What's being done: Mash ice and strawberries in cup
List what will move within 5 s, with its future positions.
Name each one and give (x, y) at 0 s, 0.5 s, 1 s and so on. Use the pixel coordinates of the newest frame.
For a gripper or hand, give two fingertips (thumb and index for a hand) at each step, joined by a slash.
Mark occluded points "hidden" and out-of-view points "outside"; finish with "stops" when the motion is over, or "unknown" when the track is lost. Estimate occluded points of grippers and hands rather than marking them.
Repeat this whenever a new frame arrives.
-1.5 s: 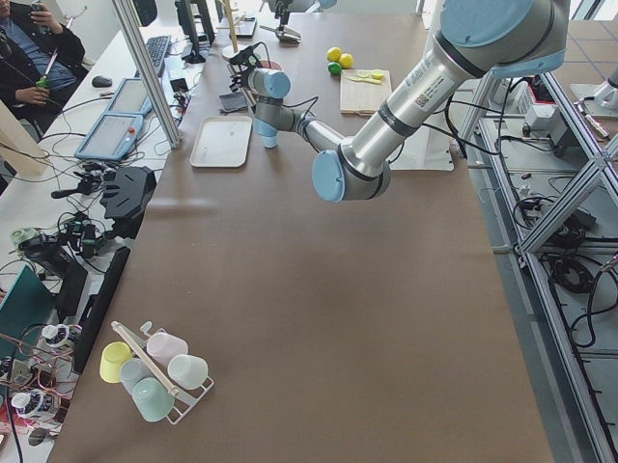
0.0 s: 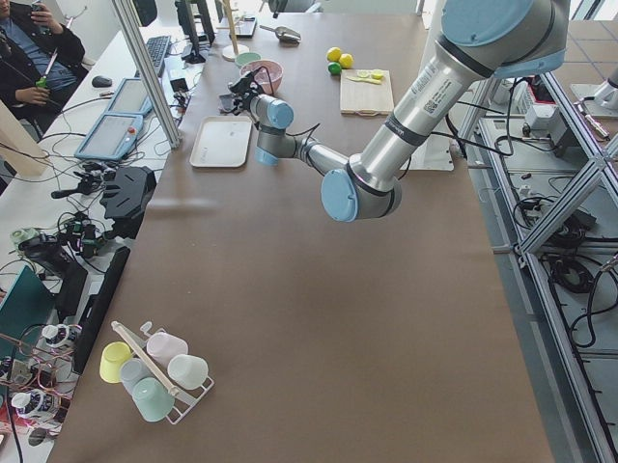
steel muddler with black tip: (253, 119) (257, 118) (260, 117) (262, 119) (263, 121) (264, 124) (262, 120) (258, 115) (258, 114) (260, 117) (263, 119)
robot's left gripper: (233, 97)/(238, 92) (235, 95)/(240, 90) (240, 93)/(245, 89) (241, 95)/(246, 90) (244, 98)/(249, 94) (246, 103)/(251, 98) (243, 96)/(248, 91) (238, 88)/(243, 84) (241, 95)/(246, 90) (245, 102)/(249, 97) (246, 103)/(251, 98)

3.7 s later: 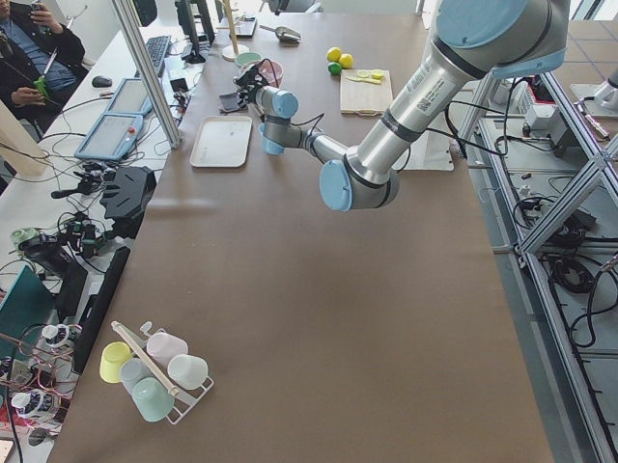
steel muddler with black tip: (257, 113) (259, 115) (261, 118) (264, 121) (240, 122) (216, 123) (209, 156) (217, 219) (225, 281) (236, 309) (246, 334)
robot's left gripper: (238, 91)/(243, 86) (243, 98)/(247, 94) (246, 103)/(251, 98) (245, 101)/(250, 97) (236, 83)/(241, 78) (210, 100)/(215, 94) (192, 154)/(196, 147) (194, 217)/(198, 209) (204, 281)/(208, 273) (215, 315)/(219, 307) (225, 334)/(228, 326)
robot's right gripper: (275, 12)/outside (275, 12)/outside (275, 12)/outside (275, 12)/outside (276, 13)/outside (277, 15)/(273, 2) (278, 20)/(273, 7) (279, 24)/(274, 12) stops

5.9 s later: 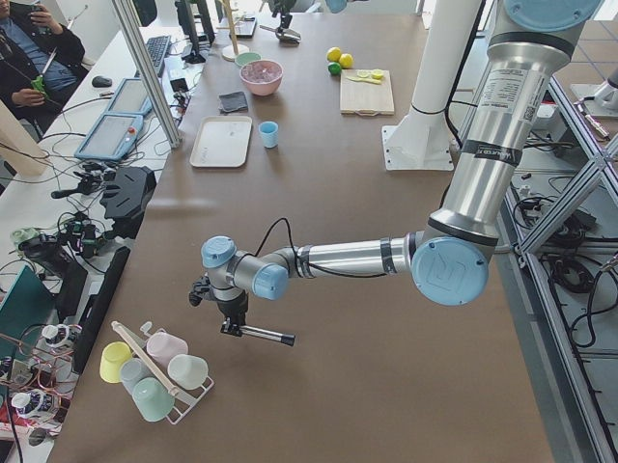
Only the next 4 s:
hand on the left: (40, 92)/(44, 97) (40, 92)/(44, 97) (40, 92)/(44, 97) (40, 92)/(44, 97) (40, 91)/(45, 97) (40, 90)/(46, 97) (36, 84)/(41, 90) (26, 72)/(31, 78) (17, 61)/(22, 67)
robot's left gripper: (239, 334)/(243, 327) (239, 331)/(243, 323) (215, 315)/(227, 291) (191, 271)/(202, 247) (186, 241)/(195, 216) (186, 231)/(196, 206) (190, 232)/(198, 207) (191, 233)/(199, 207) (200, 239)/(206, 213)
robot's right gripper: (278, 29)/(272, 15) (278, 31)/(272, 16) (278, 32)/(272, 18) (279, 32)/(274, 20) (283, 21)/(280, 10) (295, 19)/(292, 11) (296, 18)/(294, 11) (292, 17)/(290, 9) (280, 16)/(278, 8)

